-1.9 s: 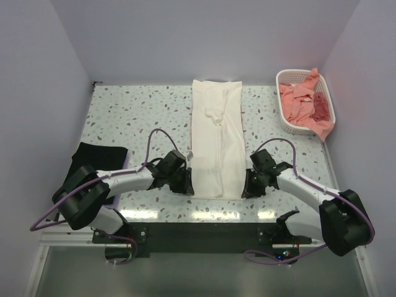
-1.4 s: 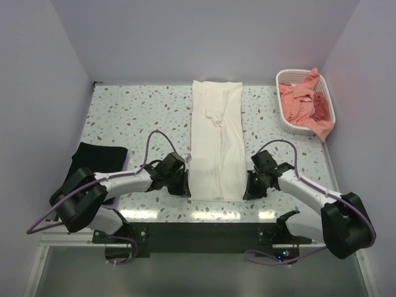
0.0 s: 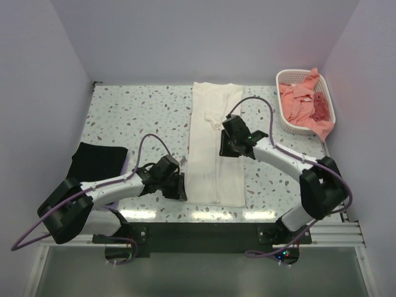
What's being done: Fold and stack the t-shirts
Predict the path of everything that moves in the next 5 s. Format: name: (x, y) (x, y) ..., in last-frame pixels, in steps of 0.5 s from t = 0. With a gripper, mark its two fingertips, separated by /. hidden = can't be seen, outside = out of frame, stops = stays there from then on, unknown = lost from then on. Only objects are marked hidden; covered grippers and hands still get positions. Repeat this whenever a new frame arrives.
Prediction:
robot's right gripper: (221, 153)/(225, 153) (218, 150)/(222, 150) (220, 152)/(220, 152) (218, 153)/(218, 153) (216, 155)/(216, 155) (221, 139)/(224, 139) (222, 168)/(225, 167) (235, 192)/(243, 193) (239, 207)/(247, 210) (238, 206)/(243, 208) (238, 207)/(238, 207)

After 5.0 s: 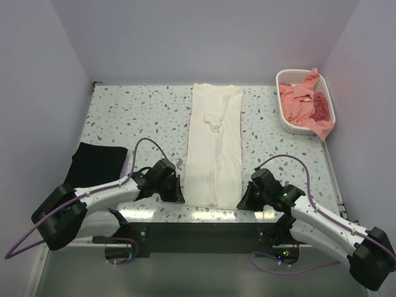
white t-shirt with red Coca-Cola print: (215, 147) (216, 134) (216, 127) (216, 124) stops
robot's left gripper: (184, 201)/(184, 201) (196, 168)/(196, 168) (198, 135)/(198, 135) (194, 127)/(194, 127) (193, 125)/(193, 125) (192, 122)/(193, 122) (189, 118)/(190, 117) (205, 120)/(205, 120) (198, 119)/(198, 119) (193, 114)/(199, 112) (206, 144)/(209, 143)
robot's right gripper: (238, 207)/(238, 207) (232, 158)/(232, 158) (232, 137)/(232, 137) (238, 129)/(238, 129) (239, 125)/(239, 125) (238, 119)/(239, 120) (237, 113)/(241, 116) (225, 119)/(226, 119) (234, 119)/(236, 120) (236, 110)/(239, 111) (221, 138)/(223, 139)

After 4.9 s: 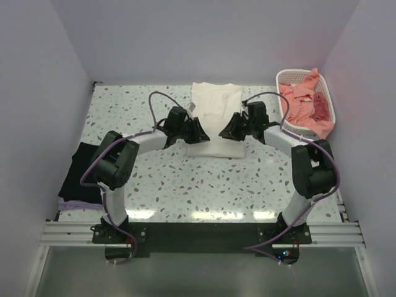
white t-shirt with red Coca-Cola print: (217, 121) (216, 122) (215, 122) (215, 123) (215, 123) (213, 126) (209, 145) (211, 152) (212, 148) (212, 141) (211, 132)
robot's left gripper: (206, 139)/(209, 138) (200, 153)/(203, 152) (186, 152)/(192, 150) (180, 159)/(186, 156) (187, 156)/(190, 154) (188, 159)/(188, 159) (180, 182)/(180, 182) (178, 186)/(178, 186) (182, 156)/(182, 156) (186, 123)/(186, 123) (189, 104)/(189, 104)
robot's right gripper: (220, 134)/(223, 135) (234, 153)/(236, 154) (239, 154)/(242, 157) (241, 157)/(246, 160) (240, 157)/(244, 160) (240, 159)/(240, 159) (242, 181)/(242, 181) (246, 188)/(246, 188) (248, 161)/(248, 161) (241, 122)/(241, 122) (238, 107)/(238, 107)

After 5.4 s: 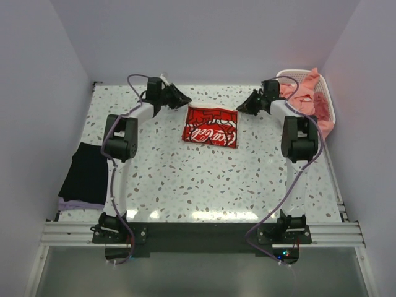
white t-shirt with red Coca-Cola print: (211, 126) (212, 126) (212, 126) (212, 136) (212, 142) (212, 142) (212, 142) (212, 142) (213, 141) (216, 138) (218, 137)
robot's left gripper: (190, 101)/(191, 99) (183, 112)/(190, 104) (182, 120)/(189, 114) (189, 144)/(193, 142) (185, 164)/(189, 162) (176, 131)/(181, 128) (180, 127)/(185, 124) (181, 125)/(185, 123) (184, 124)/(184, 124) (184, 116)/(184, 116) (184, 119)/(187, 118)
robot's right gripper: (238, 108)/(238, 108) (237, 105)/(246, 113) (232, 115)/(244, 122) (232, 140)/(240, 144) (232, 166)/(241, 169) (234, 122)/(244, 125) (229, 113)/(238, 116) (228, 112)/(235, 115) (230, 115)/(230, 115) (237, 107)/(237, 107) (239, 114)/(245, 116)

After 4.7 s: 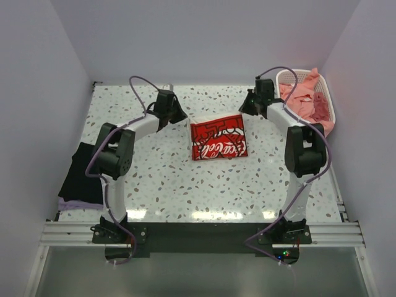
white t-shirt with red Coca-Cola print: (218, 136) (218, 137) (218, 137) (218, 137) (218, 137) (218, 138) (219, 138) (220, 139) (223, 140) (211, 140) (175, 131)
robot's left gripper: (186, 116)/(186, 116) (184, 113)/(187, 112) (198, 119)/(198, 119) (195, 131)/(195, 131) (192, 126)/(192, 126) (190, 127)/(191, 126) (185, 144)/(193, 139) (185, 143)/(195, 137) (195, 137)/(202, 135) (190, 140)/(190, 140) (149, 130)/(149, 130)
robot's right gripper: (240, 109)/(240, 109) (241, 110)/(249, 114) (236, 115)/(243, 119) (236, 131)/(242, 134) (231, 127)/(238, 130) (218, 147)/(223, 148) (218, 148)/(225, 149) (222, 137)/(231, 139) (227, 134)/(237, 136) (228, 136)/(237, 139) (228, 138)/(237, 141)

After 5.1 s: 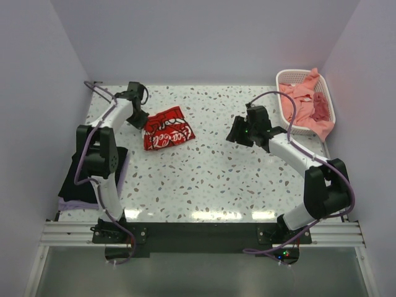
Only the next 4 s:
white t-shirt with red Coca-Cola print: (167, 128) (142, 129) (122, 130) (111, 132) (102, 132) (98, 130) (99, 144) (100, 161) (101, 169)
robot's left gripper: (143, 127)/(144, 127) (117, 127)/(117, 127) (98, 125)/(98, 125) (88, 119)/(89, 119) (83, 116)/(83, 116) (79, 114)/(79, 113) (78, 120)/(78, 120) (73, 176)/(81, 153) (80, 166)/(90, 143)
robot's right gripper: (227, 139)/(236, 141) (226, 139)/(235, 141) (225, 139)/(234, 141) (226, 138)/(234, 140) (226, 138)/(234, 140) (227, 139)/(235, 141) (228, 140)/(237, 143) (230, 153)/(239, 155) (231, 154)/(241, 156)

